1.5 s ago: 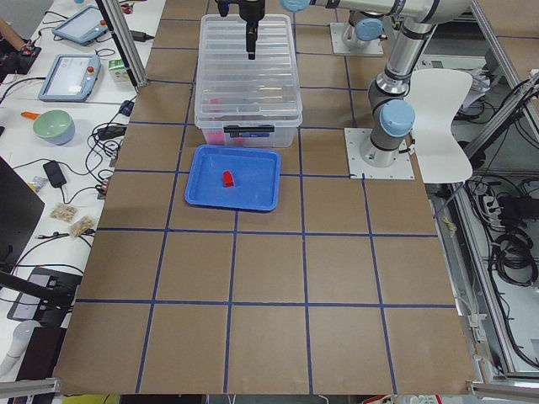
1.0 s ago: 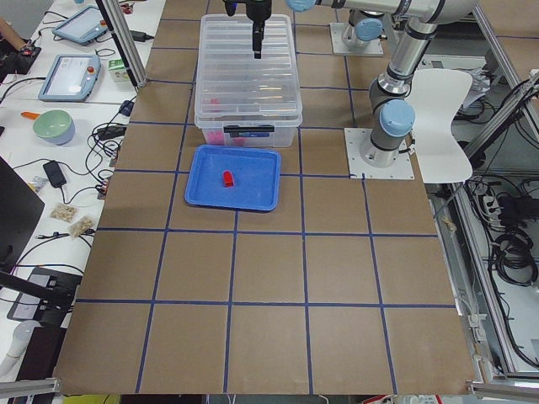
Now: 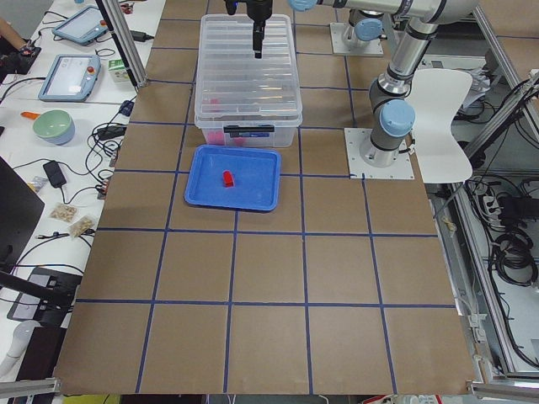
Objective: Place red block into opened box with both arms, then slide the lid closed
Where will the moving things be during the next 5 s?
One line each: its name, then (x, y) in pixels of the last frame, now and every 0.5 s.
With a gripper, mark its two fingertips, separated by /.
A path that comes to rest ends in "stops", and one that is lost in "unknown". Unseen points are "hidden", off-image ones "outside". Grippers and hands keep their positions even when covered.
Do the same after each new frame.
clear ribbed plastic lid: (248, 66) (248, 66) (248, 66) (248, 66) (248, 66) (247, 61) (247, 54) (247, 49) (247, 43) (247, 40) (247, 37)
robot's left gripper: (258, 58)/(261, 42) (259, 58)/(262, 41) (260, 58)/(262, 41) (260, 58)/(262, 41) (261, 58)/(263, 41) (261, 58)/(263, 41) (261, 58)/(263, 41) (261, 58)/(264, 41) (262, 60)/(264, 42) (252, 95)/(256, 75) (229, 134)/(242, 115)
robot's right gripper: outside (252, 4)/outside (242, 16)/(244, 5) (240, 21)/(243, 10) (240, 23)/(242, 12) (240, 21)/(241, 10) (239, 16)/(240, 5) (238, 11)/(240, 1) (238, 7)/outside (239, 3)/outside outside

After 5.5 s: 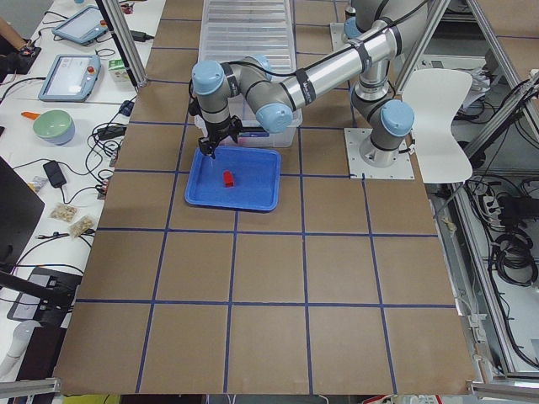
red block: (228, 178) (228, 178) (228, 178) (228, 178) (228, 178) (228, 178) (232, 161) (240, 136) (255, 95) (255, 100) (253, 108)
robot's left gripper: (214, 157)/(235, 143) (224, 168)/(245, 156) (226, 170)/(246, 157) (224, 175)/(243, 162) (219, 179)/(239, 168) (222, 179)/(232, 174) (220, 169)/(228, 165) (237, 132)/(243, 126) (251, 97)/(253, 90) (255, 101)/(256, 94) (249, 112)/(250, 105)

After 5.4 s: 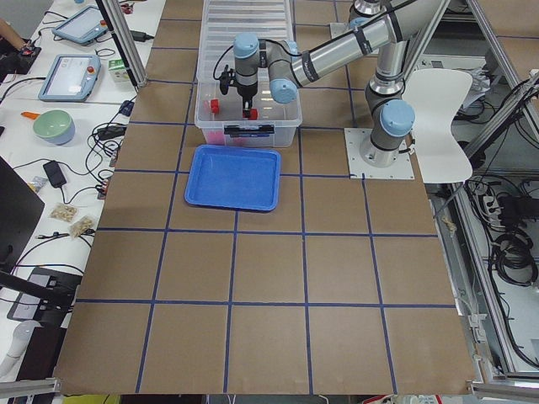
clear ribbed plastic lid: (247, 34) (247, 34) (247, 34) (247, 34) (247, 34) (247, 34) (247, 34) (247, 35) (247, 38) (247, 47) (247, 55)
robot's left gripper: (249, 117)/(249, 111) (250, 121)/(250, 114) (242, 117)/(243, 101) (244, 80)/(246, 62) (255, 49)/(258, 32) (260, 47)/(263, 30) (259, 51)/(264, 34) (252, 58)/(256, 41) (254, 65)/(258, 48) (260, 64)/(263, 47) (262, 65)/(265, 48)
robot's right gripper: outside outside outside outside outside outside outside outside outside (253, 6)/outside (252, 12)/(253, 2)

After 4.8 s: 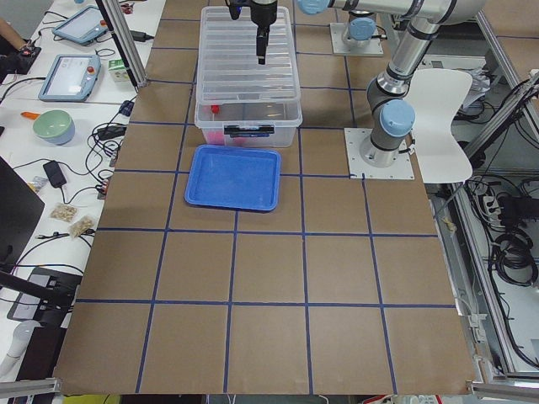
clear ribbed plastic lid: (247, 53) (247, 58) (247, 63) stops
robot's right gripper: (252, 10)/outside (252, 15)/(254, 5) (252, 18)/(253, 8) (252, 17)/(253, 7) (251, 4)/outside outside outside stops

